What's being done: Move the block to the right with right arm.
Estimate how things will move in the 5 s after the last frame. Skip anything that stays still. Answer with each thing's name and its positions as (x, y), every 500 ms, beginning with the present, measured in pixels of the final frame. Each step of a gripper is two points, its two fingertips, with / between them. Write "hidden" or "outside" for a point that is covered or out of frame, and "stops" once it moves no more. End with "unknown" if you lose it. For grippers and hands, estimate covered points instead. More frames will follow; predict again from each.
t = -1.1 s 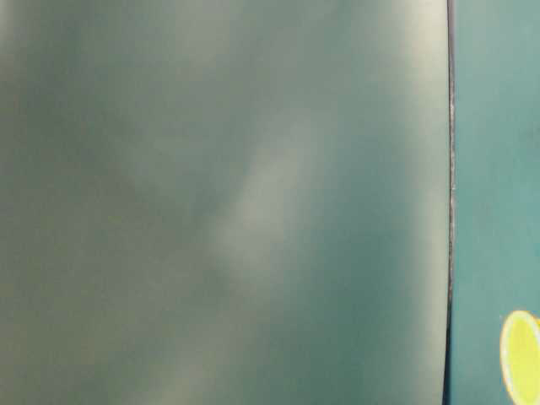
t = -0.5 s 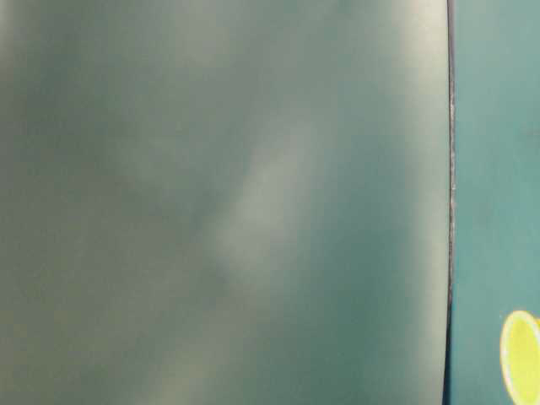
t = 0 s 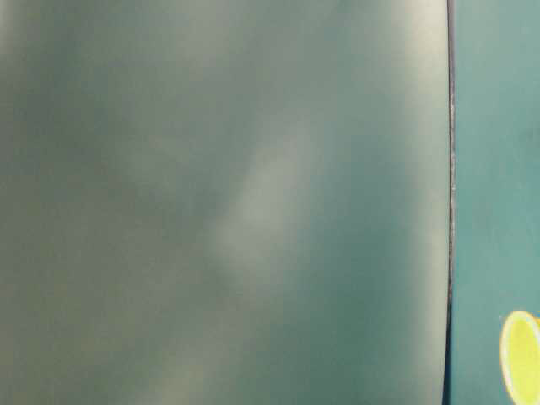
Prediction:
black gripper: outside outside outside (538, 64)/(538, 61) (538, 65)/(538, 62) (538, 65)/(538, 63) (538, 69)/(538, 68) (506, 68)/(499, 70) outside outside outside

